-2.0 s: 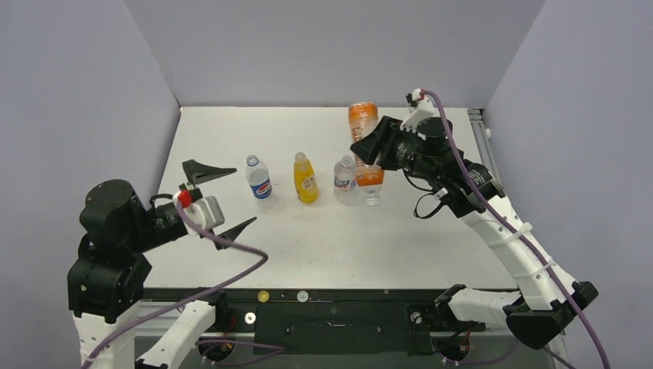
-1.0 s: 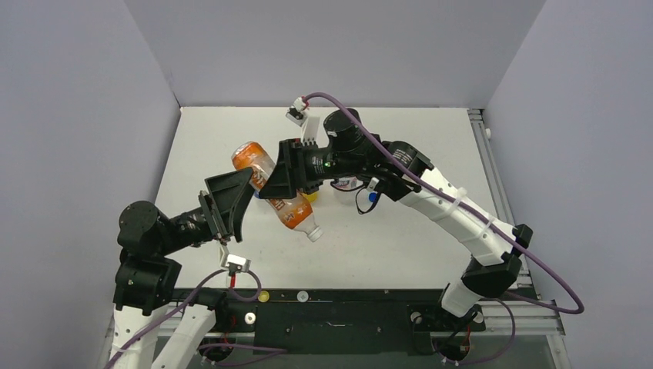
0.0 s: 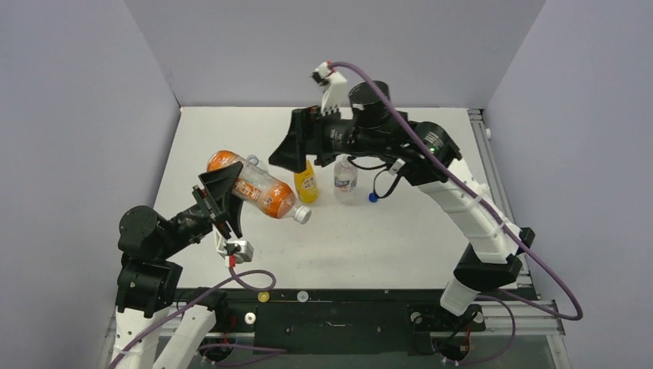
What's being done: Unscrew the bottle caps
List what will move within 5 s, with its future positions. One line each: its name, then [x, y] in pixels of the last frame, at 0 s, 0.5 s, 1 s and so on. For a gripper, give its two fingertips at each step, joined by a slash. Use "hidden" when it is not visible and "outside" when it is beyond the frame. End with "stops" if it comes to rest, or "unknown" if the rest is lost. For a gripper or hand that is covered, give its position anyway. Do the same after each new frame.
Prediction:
orange-labelled bottle: [256, 187] [248, 178] [248, 181] [250, 183] [250, 183] [248, 181] [249, 185] [252, 197] [237, 175] [233, 168] [236, 166]
white bottle cap: [302, 215] [269, 149] [262, 139] [256, 145] [254, 144] [251, 144] [250, 141] [259, 150] [246, 138] [245, 133] [248, 132]
robot's left gripper: [245, 167]/[250, 178] [244, 177]/[255, 190] [252, 186]/[262, 198] [253, 188]/[262, 200] [248, 178]/[270, 209] [257, 162]/[274, 187] [268, 175]/[273, 186] [273, 192]/[273, 206] [251, 161]/[261, 174] [249, 154]/[260, 165] [249, 151]/[260, 162]
robot's right gripper: [269, 162]/[291, 153] [293, 140]/[318, 119] [245, 155]/[265, 139] [241, 142]/[256, 131] [240, 143]/[247, 138] [237, 143]/[245, 138] [236, 136]/[244, 131] [238, 165]/[244, 143] [233, 128]/[266, 110] [241, 128]/[274, 113] [244, 126]/[275, 112]

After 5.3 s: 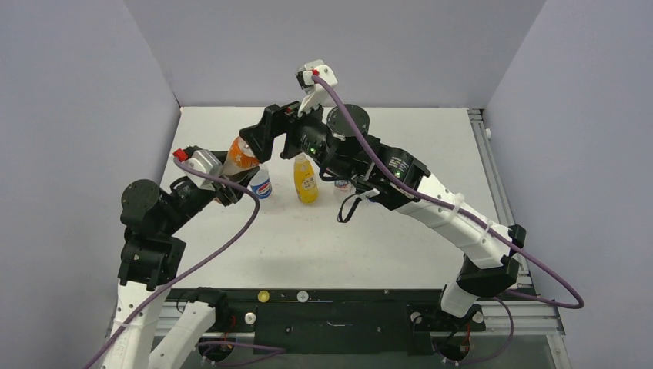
orange-labelled bottle: [237, 165] [237, 166] [237, 164] [245, 163] [256, 169] [244, 162] [233, 160] [233, 166] [252, 179] [258, 182] [241, 173]
white bottle cap: [250, 132] [251, 127] [249, 123] [253, 118] [263, 121] [256, 118] [244, 121] [240, 122] [258, 133] [264, 136] [250, 134]
robot's left gripper: [247, 154]/[258, 164] [246, 156]/[257, 166] [248, 152]/[259, 161] [253, 150]/[263, 159] [279, 169]/[281, 182] [253, 147]/[264, 158] [238, 149]/[250, 157] [240, 153]/[252, 161] [267, 168]/[274, 179] [283, 180]/[284, 192] [253, 159]/[263, 170]
robot's right gripper: [242, 130]/[272, 118] [238, 128]/[258, 121] [238, 123]/[252, 117] [242, 115]/[247, 111] [261, 132]/[262, 121] [241, 117]/[269, 97] [234, 117]/[262, 108] [233, 116]/[241, 114] [247, 131]/[252, 126] [251, 153]/[263, 126] [227, 130]/[261, 115]

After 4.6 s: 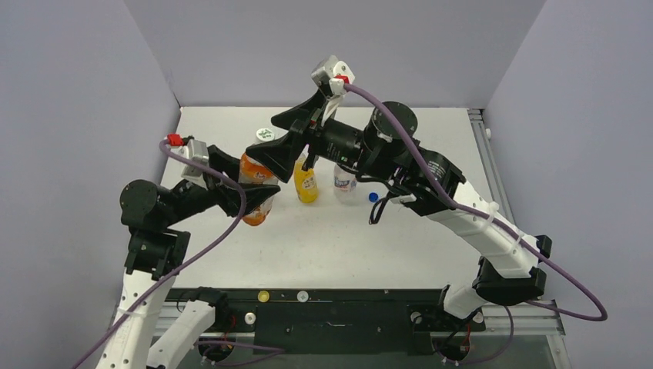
orange-labelled bottle: [258, 181] [235, 170] [234, 168] [251, 183] [259, 208] [243, 184] [237, 178] [242, 186] [253, 208] [252, 198] [232, 177]
white bottle cap: [264, 136] [244, 134] [244, 130] [252, 132] [261, 159] [248, 146] [241, 141] [246, 144] [256, 159] [259, 152] [240, 143]
robot's left gripper: [276, 173]/[280, 186] [248, 157]/[259, 167] [243, 154]/[255, 163] [265, 168]/[273, 179] [278, 199]/[279, 213] [263, 174]/[271, 186] [249, 166]/[260, 177] [254, 167]/[264, 178] [277, 196]/[278, 210] [276, 194]/[279, 208] [246, 165]/[256, 175]
robot's right gripper: [247, 149]/[267, 123] [222, 135]/[255, 122] [235, 131]/[244, 127] [238, 139]/[244, 133] [239, 171]/[240, 159] [226, 148]/[255, 125] [228, 138]/[246, 130] [234, 134]/[242, 130] [243, 162]/[244, 154] [239, 166]/[251, 135] [229, 135]/[258, 122]

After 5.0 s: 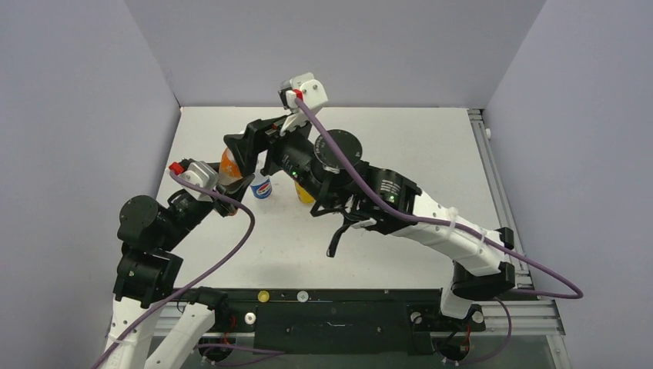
orange-labelled bottle: [231, 175] [231, 175] [246, 185] [252, 216] [249, 191] [233, 176] [243, 183] [249, 187] [245, 184] stops
white bottle cap: [238, 142] [239, 137] [250, 142] [260, 171] [258, 153] [240, 146] [250, 145] [256, 145] [251, 145] [246, 146] [246, 147]
robot's left gripper: [243, 164]/[254, 173] [240, 163]/[251, 172] [260, 175]/[268, 185] [275, 212]/[274, 227] [268, 183]/[273, 195] [248, 163]/[257, 173] [249, 165]/[258, 174] [275, 188]/[278, 200] [276, 191]/[279, 203] [258, 172]/[266, 183] [254, 169]/[262, 179]
robot's right gripper: [226, 137]/[253, 125] [231, 131]/[238, 129] [237, 139]/[243, 134] [250, 181]/[248, 172] [250, 155]/[271, 124] [223, 146]/[248, 133] [235, 140]/[243, 136] [243, 162]/[244, 153] [239, 148]/[257, 119] [230, 138]/[257, 121] [235, 139]/[240, 135]

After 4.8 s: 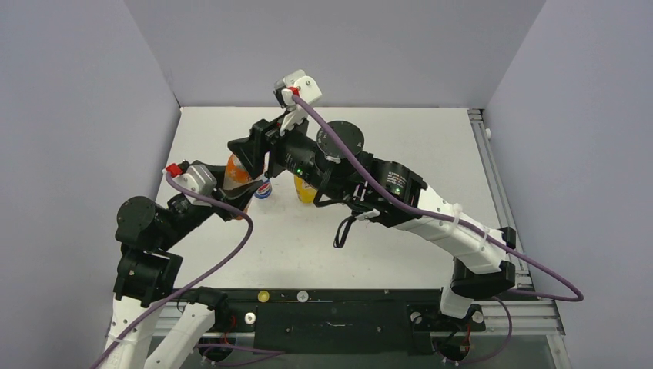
orange-labelled bottle: [240, 179] [251, 198] [255, 204] [247, 193] [234, 175] [236, 177] [247, 192] [248, 193] [234, 175] [242, 185] [258, 208]
white bottle cap: [242, 146] [256, 151] [261, 156] [255, 151] [244, 136] [244, 137] [255, 150] [255, 153] [241, 144] [248, 149] [267, 161]
robot's left gripper: [254, 169]/[263, 179] [268, 183]/[274, 194] [277, 215]/[277, 228] [265, 179]/[271, 191] [247, 161]/[256, 171] [252, 168]/[260, 178] [277, 207]/[278, 219] [264, 178]/[270, 189] [246, 162]/[256, 172] [254, 169]/[262, 180] [278, 211]/[278, 223]
robot's right gripper: [229, 143]/[245, 134] [240, 148]/[245, 141] [251, 185]/[248, 173] [246, 137]/[272, 107] [225, 145]/[250, 128] [232, 140]/[239, 134] [253, 178]/[252, 169] [243, 146]/[267, 118] [219, 149]/[242, 133] [231, 145]/[239, 139] [248, 187]/[247, 178]

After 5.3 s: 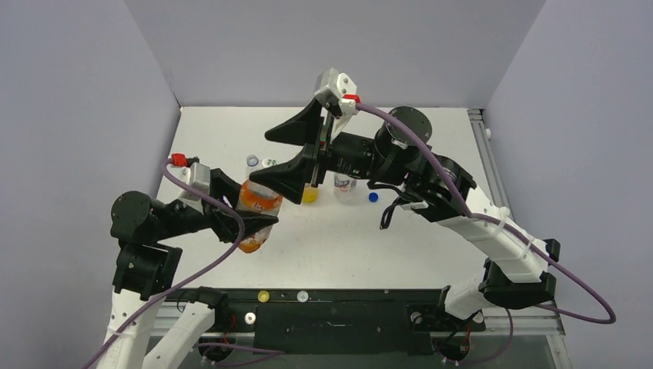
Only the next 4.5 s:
orange-labelled bottle: [257, 211] [237, 182] [237, 180] [242, 186] [246, 195] [247, 201] [252, 203] [256, 205] [258, 209] [279, 202]
white bottle cap: [268, 164] [246, 148] [246, 137] [309, 149] hidden hidden hidden [335, 234] stops
robot's left gripper: [277, 205]/[279, 217] [253, 170]/[261, 180] [250, 169]/[259, 179] [252, 170]/[260, 180] [257, 187]/[265, 197] [259, 191]/[266, 202] [263, 194]/[270, 205] [269, 197]/[275, 207] [273, 203]/[278, 213] [268, 193]/[282, 228]
robot's right gripper: [249, 174]/[261, 139] [235, 141]/[261, 123] [236, 129]/[242, 125] [290, 128]/[295, 124] [352, 213]/[357, 212] [345, 225]/[351, 224] [334, 220]/[353, 215] [315, 165]/[330, 146] [258, 193]/[269, 177] [267, 178]/[272, 173]

